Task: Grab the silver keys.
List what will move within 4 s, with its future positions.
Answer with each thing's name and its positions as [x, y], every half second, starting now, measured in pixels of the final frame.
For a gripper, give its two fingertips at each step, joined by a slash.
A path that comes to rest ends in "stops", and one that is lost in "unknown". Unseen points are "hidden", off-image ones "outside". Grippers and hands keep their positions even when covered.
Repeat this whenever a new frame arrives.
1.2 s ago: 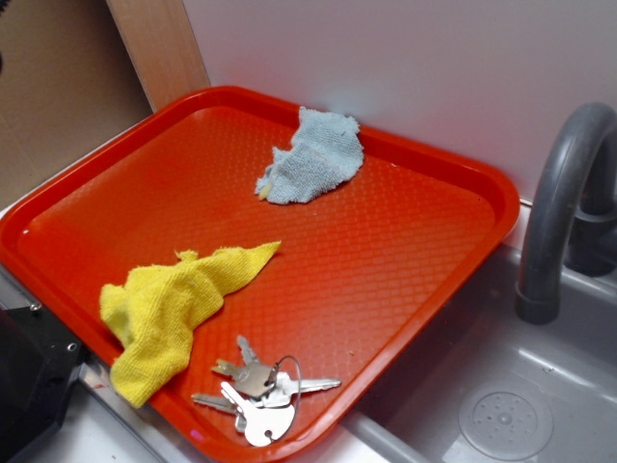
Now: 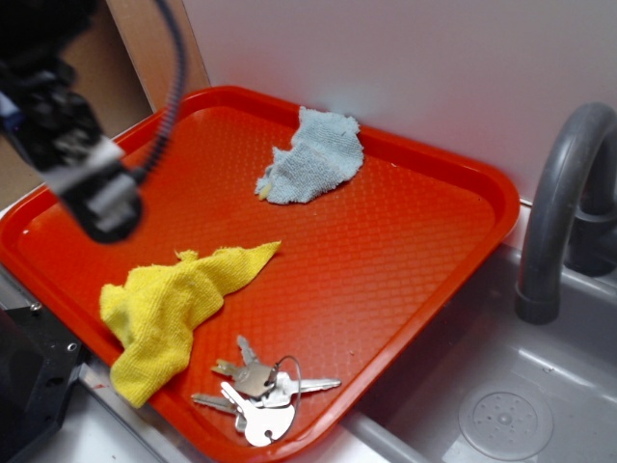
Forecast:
bunch of silver keys: [262, 394] [262, 394] [262, 394] [262, 394] [262, 394] [244, 362] [150, 231] [57, 99] [49, 44]
robot's right gripper: [53, 143]/[101, 189] [164, 238]/[259, 275] [211, 301]/[300, 329] [267, 344]/[355, 371] [282, 363]/[341, 386] [299, 369]/[322, 381] [197, 250]/[209, 265] outside outside

